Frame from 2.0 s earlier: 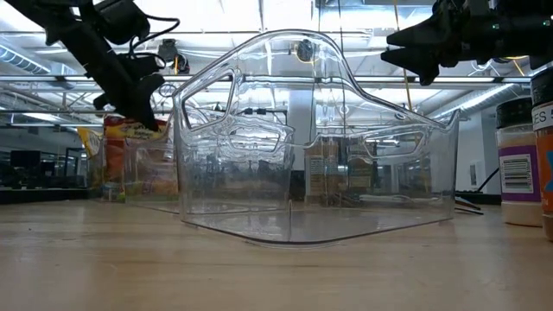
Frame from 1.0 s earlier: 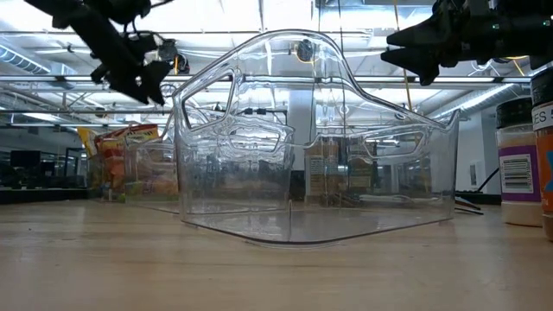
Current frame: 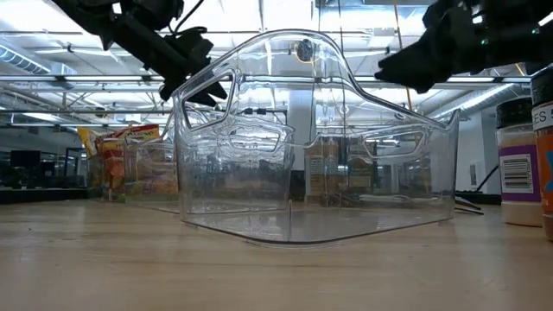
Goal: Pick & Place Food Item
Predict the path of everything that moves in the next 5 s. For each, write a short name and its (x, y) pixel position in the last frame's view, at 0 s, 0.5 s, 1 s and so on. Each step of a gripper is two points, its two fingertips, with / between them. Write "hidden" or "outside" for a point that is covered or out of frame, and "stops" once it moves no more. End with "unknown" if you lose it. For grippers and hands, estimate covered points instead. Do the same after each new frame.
green spice jar: (359, 172) (359, 172) (359, 172) (359, 172) (359, 172) (361, 160) (366, 111) (360, 103) (358, 101) (358, 98) (357, 95)
robot's left gripper: (217, 105)/(228, 98) (218, 105)/(228, 98) (218, 105)/(228, 98) (218, 105)/(228, 98) (218, 105)/(228, 98) (218, 106)/(228, 98) (239, 77)/(246, 62) (313, 50)/(317, 38) (351, 70)/(359, 58) (353, 76)/(363, 62) (353, 77)/(366, 58)
robot's right gripper: (382, 58)/(378, 69) (367, 120)/(373, 127) (360, 138)/(366, 144) (361, 160)/(366, 162) (358, 169)/(363, 169) (361, 157)/(365, 158) (370, 104)/(371, 111) (363, 98)/(362, 106) (359, 93)/(358, 101) (360, 92)/(358, 100) (359, 86)/(357, 94)

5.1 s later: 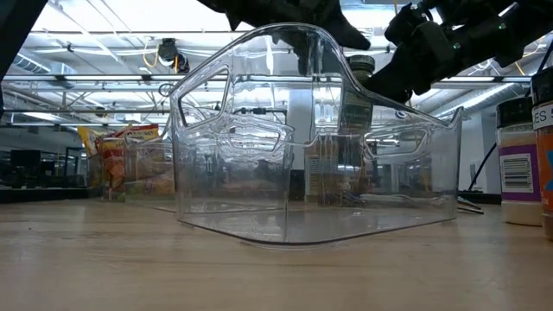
green spice jar: (357, 94) (357, 95) (358, 96) (357, 95) (353, 88) (345, 74) (317, 61) (260, 67) (210, 132) (202, 163) (208, 175)
robot's left gripper: (359, 69)/(369, 48) (354, 76)/(362, 63) (361, 75)/(367, 60) (362, 78)/(366, 66) (358, 66)/(362, 54) (350, 51)/(354, 38) (321, 29)/(325, 17) (254, 46)/(260, 36) (207, 108)/(215, 100) (195, 135)/(205, 131) (201, 142)/(212, 138)
robot's right gripper: (359, 85)/(357, 94) (359, 86)/(357, 94) (360, 87)/(357, 95) (360, 87)/(357, 95) (358, 82)/(355, 91) (358, 81)/(354, 90) (358, 80)/(355, 90) (361, 76)/(358, 86) stops

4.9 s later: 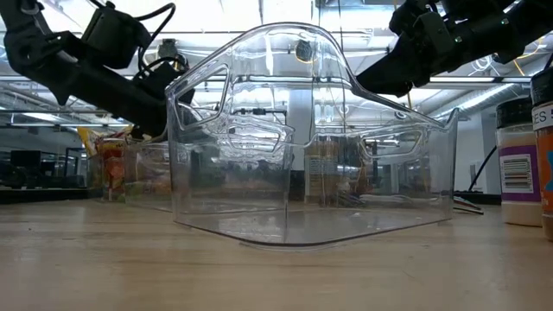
green spice jar: (206, 174) (212, 179) (219, 189) stops
tan food carton: (324, 171) (324, 171) (324, 171) (324, 171) (324, 171) (324, 171) (324, 171) (324, 171) (324, 171) (314, 171) (303, 171)
small orange snack pack: (348, 185) (348, 185) (348, 185) (348, 185) (344, 186) (335, 187) (325, 189) (320, 190) (320, 190) hidden hidden
robot's left gripper: (201, 142)/(212, 138) (198, 140)/(218, 131) stops
robot's right gripper: (360, 74)/(357, 83) (360, 74)/(357, 84) (359, 78)/(357, 86) (360, 114)/(364, 119) (349, 169)/(357, 170) (339, 185)/(347, 186) (340, 176)/(343, 177) (344, 150)/(345, 151) (334, 165)/(341, 168) (314, 179)/(320, 181) (309, 175)/(313, 177)

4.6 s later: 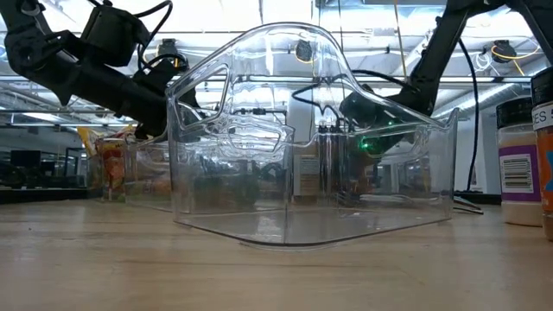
tan food carton: (311, 171) (301, 171) (296, 171) (293, 171) (287, 171) (278, 171) stops
robot's right gripper: (315, 181)/(320, 183) (309, 175)/(312, 178) (306, 178)/(311, 179) (295, 162)/(302, 167) (292, 165)/(301, 169) (295, 174)/(306, 175) (299, 179)/(308, 178) (300, 178)/(307, 178) (298, 179)/(304, 175) (300, 179)/(304, 171) (292, 170)/(295, 161)

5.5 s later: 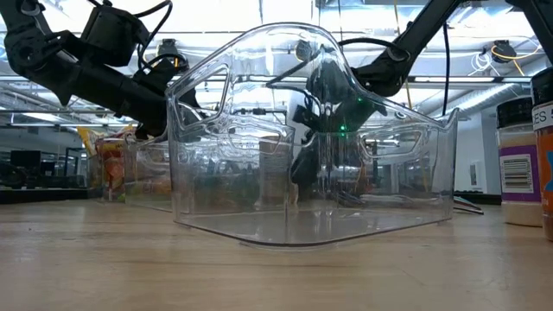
small orange snack pack: (291, 193) (291, 193) (296, 149) (301, 105) (306, 60) (300, 63) (288, 63) (265, 59) (179, 112) (160, 161) (159, 181)
robot's left gripper: (202, 139)/(219, 130) (202, 139)/(219, 130) (202, 139)/(219, 130) (229, 115)/(241, 99) (270, 67)/(278, 50) (293, 66)/(299, 45) (295, 63)/(300, 48) (275, 52)/(278, 41) (170, 110)/(176, 105) (166, 156)/(172, 155) (165, 176)/(172, 175)
robot's right gripper: (296, 170)/(295, 164) (290, 192)/(289, 185) (307, 189)/(307, 186) (328, 124)/(330, 124) (315, 63)/(312, 71) (305, 61)/(300, 70) (304, 60)/(300, 69) (310, 68)/(304, 79) (326, 55)/(318, 68) stops

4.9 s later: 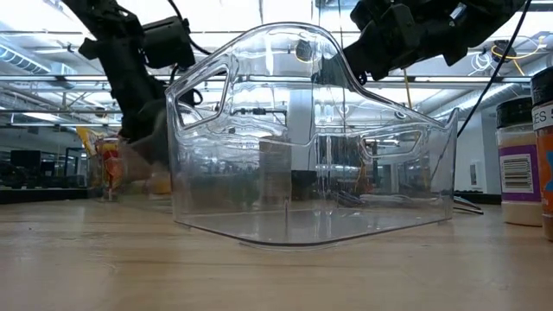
clear plastic bin: (308, 154) (308, 154) (308, 154) (308, 154) (308, 154) (309, 152) (321, 152) (327, 154) (328, 154) (336, 154) (340, 155)
robot's left gripper: (165, 175)/(173, 174) (164, 176)/(175, 174) (176, 169)/(193, 162) (211, 120)/(220, 107) (217, 76)/(226, 58) stops
robot's right gripper: (328, 59)/(319, 71) (328, 59)/(319, 71) (328, 59)/(319, 71) (329, 84)/(324, 90) (312, 108)/(313, 113) (285, 130)/(290, 135) (277, 137)/(281, 144) (279, 139)/(281, 143) (283, 125)/(285, 130) (294, 146)/(296, 147) (295, 110)/(297, 116)

